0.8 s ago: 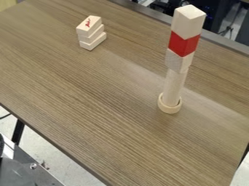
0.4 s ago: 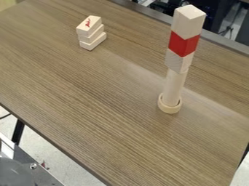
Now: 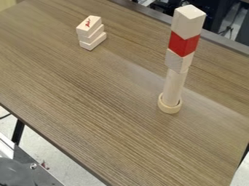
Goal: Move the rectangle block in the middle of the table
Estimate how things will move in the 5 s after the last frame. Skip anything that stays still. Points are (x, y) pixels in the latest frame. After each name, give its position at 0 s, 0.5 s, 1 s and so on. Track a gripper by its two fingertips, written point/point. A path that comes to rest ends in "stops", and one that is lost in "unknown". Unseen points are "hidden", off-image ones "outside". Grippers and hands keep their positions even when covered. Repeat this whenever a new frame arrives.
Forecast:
wooden rectangular block with red lettering: (89, 26) (89, 26) (89, 26) (89, 26) (89, 26) (87, 26) (87, 25) (92, 18) (106, 23) (124, 40) (123, 49)
black robot gripper: outside outside outside (77, 11)/(99, 20) (73, 16)/(95, 25) (75, 22)/(92, 30) (79, 26)/(93, 33) (82, 19)/(97, 26) (96, 24)/(111, 32) (114, 42)/(131, 49) (113, 51)/(130, 58)

